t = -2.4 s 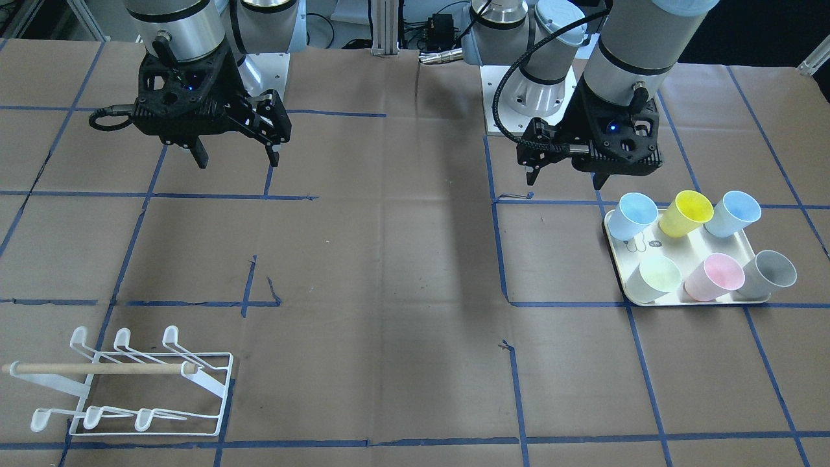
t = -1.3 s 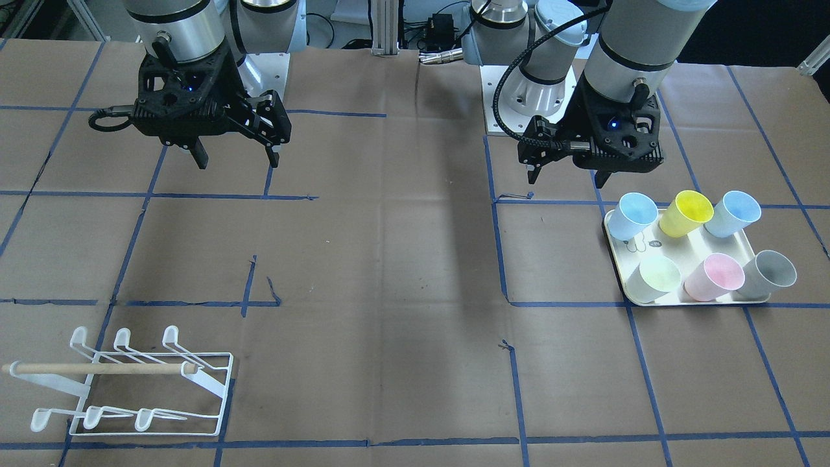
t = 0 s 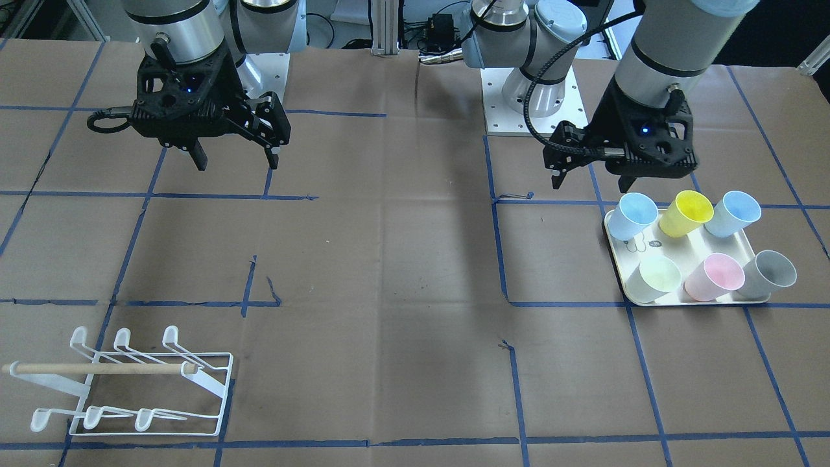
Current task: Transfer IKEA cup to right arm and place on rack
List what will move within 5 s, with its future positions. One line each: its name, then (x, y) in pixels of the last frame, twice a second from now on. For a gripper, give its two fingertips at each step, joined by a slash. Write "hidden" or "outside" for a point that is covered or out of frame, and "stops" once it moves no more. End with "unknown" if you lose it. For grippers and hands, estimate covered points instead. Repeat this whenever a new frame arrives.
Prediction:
white plastic cup: (652, 278) (652, 278) (652, 278) (652, 278) (652, 278) (652, 278) (654, 277) (672, 268) (690, 260) (704, 251) (612, 257)
robot's left gripper: (626, 190)/(565, 186) (693, 196)/(633, 190) (719, 218)/(661, 212) (694, 264)/(641, 258) (672, 269)/(626, 266) (662, 272)/(618, 269) (655, 272)/(620, 270) (641, 271)/(637, 271) (669, 254)/(667, 254) (689, 236)/(688, 235) (598, 240)/(596, 240)
robot's right gripper: (273, 165)/(208, 166) (272, 164)/(208, 166) (272, 165)/(208, 166) (273, 165)/(208, 166) (273, 165)/(209, 166) (274, 165)/(210, 167) (288, 183)/(226, 188) (323, 202)/(267, 210) (357, 190)/(314, 207) (362, 160)/(340, 187) (351, 153)/(339, 181)

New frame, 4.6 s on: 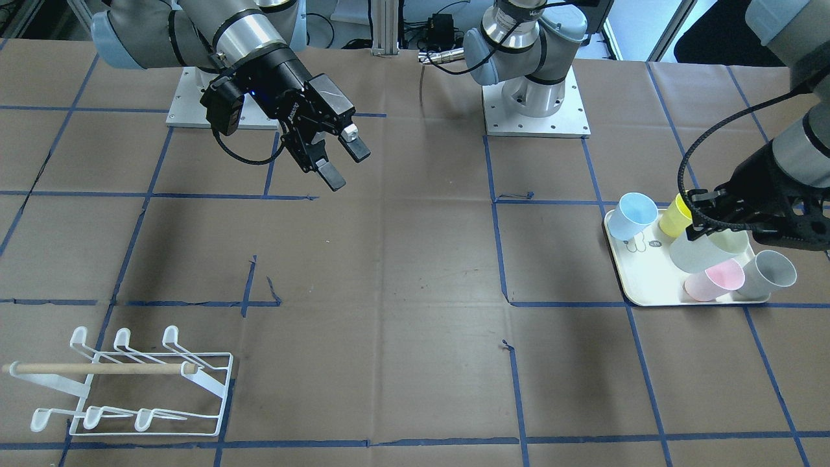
white plastic cup: (707, 249) (594, 257) (519, 244) (446, 232) (418, 223) (395, 219) (394, 216) stops
robot's left gripper: (678, 236)/(677, 236) (577, 240)/(575, 240) (490, 223)/(488, 222) (436, 203)/(434, 202) (406, 195)/(405, 194) (390, 194)/(389, 192) (388, 187)/(387, 186) stops
robot's right gripper: (360, 156)/(342, 183) (346, 155)/(335, 183) (328, 161)/(321, 188) (330, 181)/(327, 196) (343, 191)/(347, 197) (366, 194)/(366, 199) (371, 210)/(370, 213) (380, 224)/(378, 225) (388, 223)/(384, 224) (392, 228)/(388, 228) (393, 229)/(389, 229)

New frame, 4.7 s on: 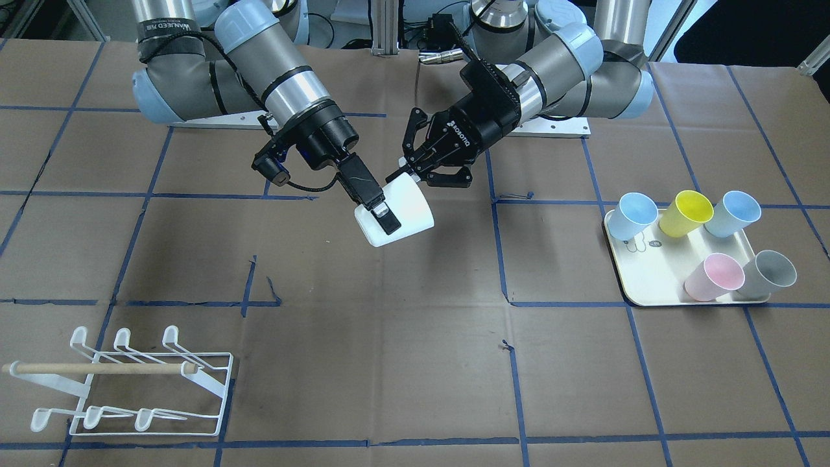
white plastic cup: (394, 210) (394, 210) (384, 218) (336, 256) (266, 305) (188, 357) (115, 407) (111, 420) (115, 428) (141, 424) (161, 420)
robot's left gripper: (389, 186)/(388, 184) (398, 196)/(380, 172) (422, 206)/(384, 156) (478, 217)/(431, 171) (550, 276)/(493, 252) (566, 244)/(508, 240) (589, 177)/(529, 177) (627, 161)/(568, 163) (666, 141)/(614, 141) (675, 151)/(629, 149) (657, 185)/(615, 184)
robot's right gripper: (393, 229)/(389, 229) (393, 229)/(389, 229) (390, 233)/(387, 233) (341, 271)/(341, 272) (276, 328)/(262, 333) (197, 381)/(158, 386) (138, 419)/(80, 426) (133, 438)/(74, 445) (135, 441)/(80, 447) (149, 430)/(97, 435) (160, 420)/(90, 427)

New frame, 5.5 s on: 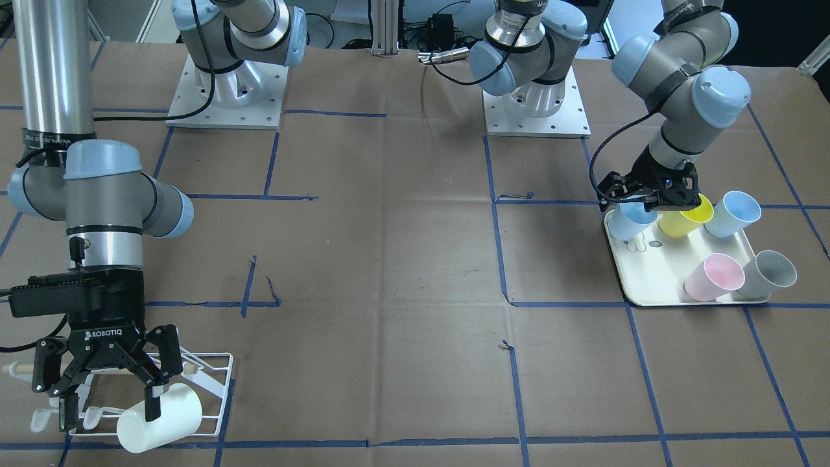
light blue plastic cup: (632, 217) (632, 217) (632, 217) (652, 217) (675, 218) (668, 222) (581, 239) (527, 239) (473, 240) (423, 239) (414, 229)
robot's left gripper: (643, 208)/(603, 208) (637, 213)/(595, 212) (633, 213)/(604, 212) (631, 216)/(630, 216) (666, 212)/(665, 212) (663, 208)/(662, 208) (563, 219)/(562, 218) (511, 223)/(509, 222) (445, 229)/(443, 227) (412, 210)/(411, 209) (399, 195)/(398, 194)
robot's right gripper: (151, 417)/(74, 426) (157, 374)/(64, 390) (200, 283)/(105, 306) (252, 214)/(185, 246) (302, 177)/(269, 216) (308, 155)/(298, 195) (302, 153)/(309, 187) (304, 164)/(313, 193) (321, 174)/(333, 193) (329, 186)/(341, 197) (335, 199)/(347, 203)

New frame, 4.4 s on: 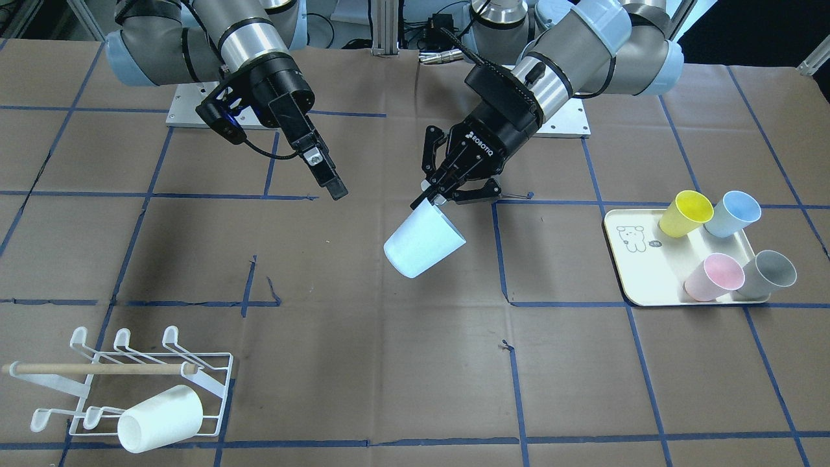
light blue plastic cup: (424, 240) (415, 230) (405, 220) (405, 219) (405, 218) (405, 217) (406, 216) (407, 214) (407, 211) (403, 217) (306, 261)
robot's left gripper: (414, 212)/(413, 210) (399, 196)/(398, 195) (398, 193)/(397, 191) (398, 192)/(397, 191) (398, 192)/(397, 191) (398, 191)/(397, 190) (398, 190)/(397, 189) (399, 191)/(397, 188) (426, 204)/(388, 161) (481, 217)/(431, 171) (574, 238)/(512, 204)
robot's right gripper: (328, 184)/(341, 196) (334, 198)/(346, 203) (350, 204)/(360, 204) (376, 214)/(382, 210) (387, 234)/(392, 226) (394, 244)/(398, 235) (401, 248)/(403, 241) (403, 247)/(404, 240) (403, 247)/(404, 241) (395, 256)/(397, 250) (301, 307)/(311, 300)

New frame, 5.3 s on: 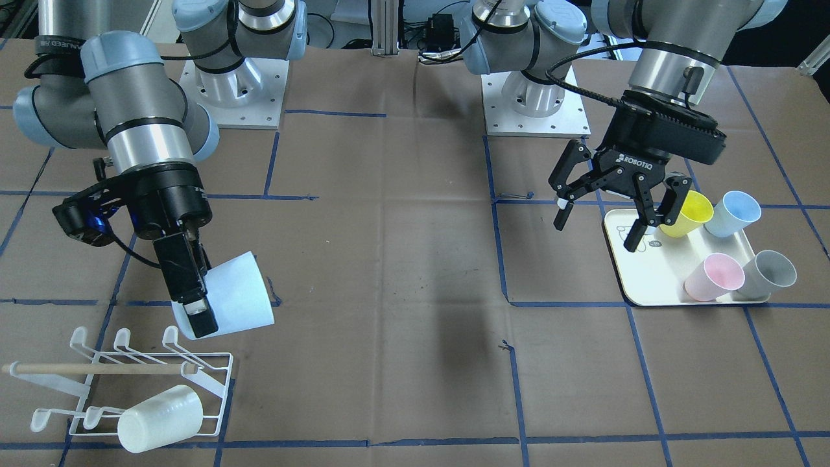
light blue plastic cup: (224, 297) (121, 325) (44, 351) (15, 372) (14, 389) (13, 407) (16, 412) (18, 417) (28, 419) (42, 418) (56, 418)
robot's left gripper: (622, 249)/(558, 229) (633, 212)/(570, 206) (617, 173)/(556, 172) (596, 172)/(539, 173) stops
robot's right gripper: (214, 337)/(221, 334) (113, 363)/(95, 363) (11, 390)/outside outside outside outside (2, 444)/outside (7, 451)/outside (18, 451)/outside (26, 446)/outside (29, 443)/outside

